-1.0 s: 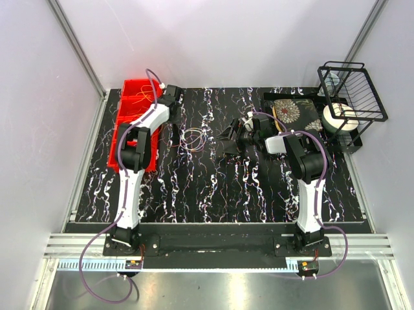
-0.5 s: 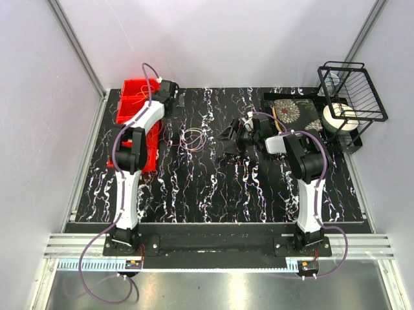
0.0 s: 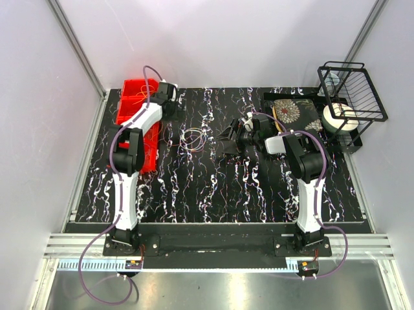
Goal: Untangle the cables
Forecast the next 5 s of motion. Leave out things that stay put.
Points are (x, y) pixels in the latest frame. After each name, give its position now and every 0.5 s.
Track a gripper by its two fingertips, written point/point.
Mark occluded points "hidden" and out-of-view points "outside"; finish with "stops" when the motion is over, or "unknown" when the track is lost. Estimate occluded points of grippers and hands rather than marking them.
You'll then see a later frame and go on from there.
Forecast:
thin yellow-orange cable: (179, 136) (179, 136) (179, 136) (177, 134) (163, 124) (150, 115) stops
left gripper: (182, 111)/(177, 119) (186, 108)/(182, 119) (181, 125)/(175, 127) (175, 111)/(172, 112) (154, 89)/(151, 90) (134, 72)/(131, 73) (144, 86)/(134, 93) (171, 94)/(161, 98) (197, 118)/(186, 123) (202, 138)/(193, 138) (206, 142)/(198, 141)

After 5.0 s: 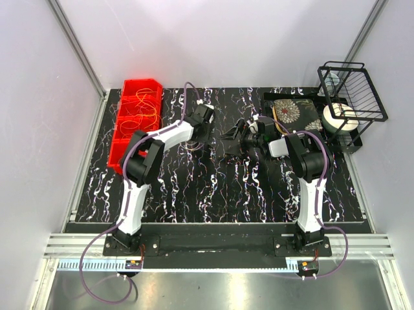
white coiled cable: (193, 139) (191, 143) (161, 113) (148, 142) (141, 155) (140, 155) hidden (140, 152) stops
left gripper: (206, 142)/(198, 141) (201, 139)/(198, 138) (165, 109)/(162, 109) (150, 134)/(147, 135) (146, 141)/(138, 147) (151, 144)/(137, 153) (155, 161)/(138, 166) (148, 162)/(119, 166) (151, 162)/(118, 163) stops
right gripper: (221, 137)/(225, 153) (221, 137)/(225, 153) (221, 137)/(225, 153) (221, 137)/(225, 153) (221, 137)/(225, 153) (220, 138)/(225, 152) (223, 138)/(228, 150) (246, 130)/(243, 148) (267, 133)/(263, 149) (301, 146)/(291, 150) (317, 145)/(303, 146)

